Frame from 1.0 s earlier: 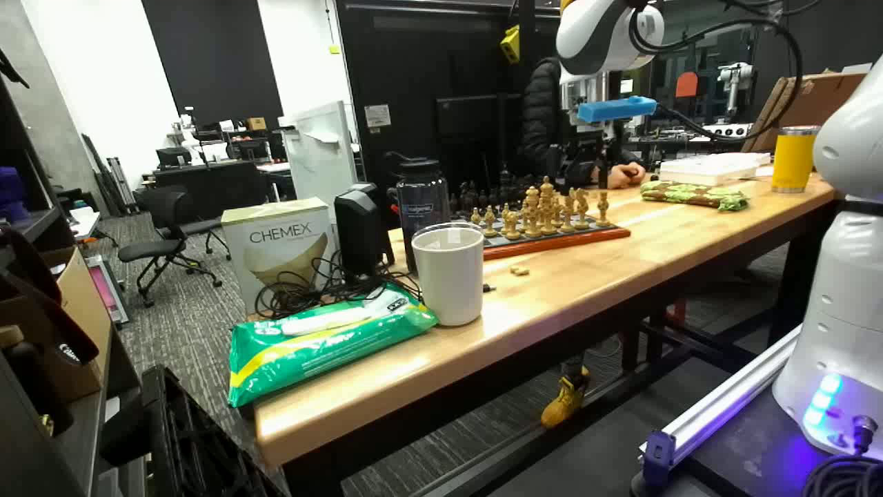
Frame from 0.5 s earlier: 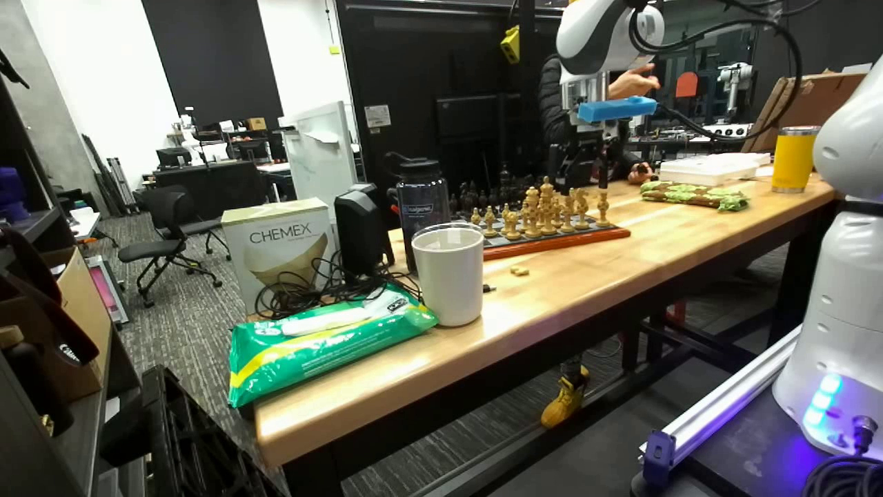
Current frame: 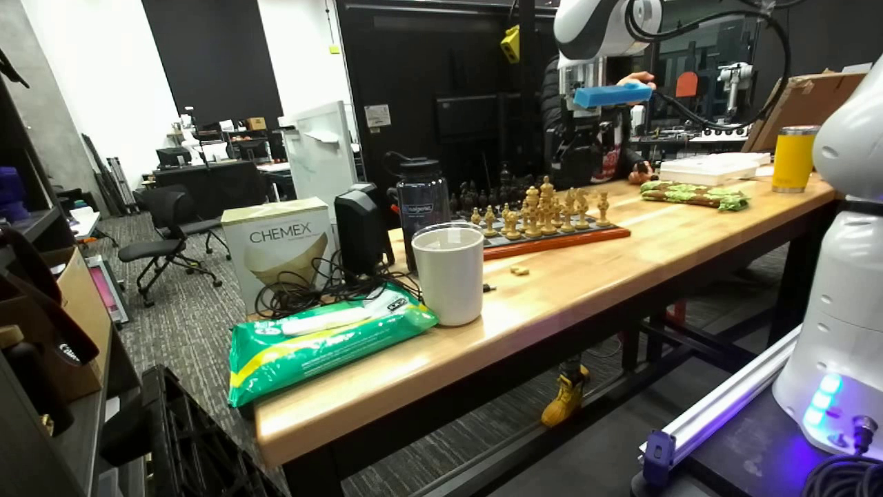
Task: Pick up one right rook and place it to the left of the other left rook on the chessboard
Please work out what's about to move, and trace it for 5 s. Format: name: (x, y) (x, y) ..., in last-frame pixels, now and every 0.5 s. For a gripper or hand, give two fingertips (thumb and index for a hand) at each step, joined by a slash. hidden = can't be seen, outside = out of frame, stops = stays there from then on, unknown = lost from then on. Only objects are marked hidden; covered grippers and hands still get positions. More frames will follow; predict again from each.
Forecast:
human hand on the left: (644, 76)/(655, 86) (644, 90)/(654, 102) (642, 104)/(651, 119) (636, 122)/(642, 140) (626, 154)/(629, 168) (613, 178)/(619, 188) (618, 168)/(626, 179) (631, 142)/(641, 156) (645, 116)/(656, 134) stops
human hand on the right: (637, 168)/(637, 181) (637, 168)/(637, 181) (637, 169)/(637, 182) (638, 170)/(637, 182) (639, 172)/(636, 182) (625, 172)/(621, 183) (621, 171)/(617, 183) (625, 172)/(621, 183) stops
gripper: (596, 176)/(562, 183) (589, 165)/(556, 170) (588, 183)/(555, 189) (589, 195)/(556, 200) (587, 200)/(554, 205) (582, 199)/(549, 204) (582, 203)/(548, 206) (584, 202)/(550, 206) (578, 207)/(557, 209) (572, 210)/(563, 211) (565, 200)/(557, 201)

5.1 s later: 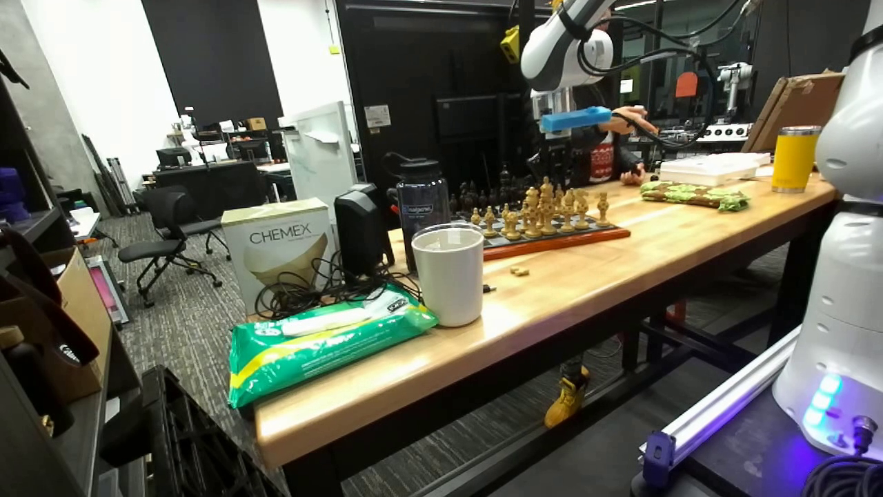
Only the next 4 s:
light wooden chess piece: (559, 197) (548, 193) (543, 197) (541, 202) stops
human hand on the left: (644, 112)/(657, 131) (638, 140)/(647, 151) (624, 170)/(627, 183) stops
gripper: (562, 197)/(553, 198) (553, 190)/(545, 192) (548, 195)/(540, 197) (543, 198)/(536, 200) (542, 201)/(535, 203) (549, 199)/(532, 203) (556, 194)/(526, 200) (552, 193)/(528, 199) (550, 181)/(527, 186)

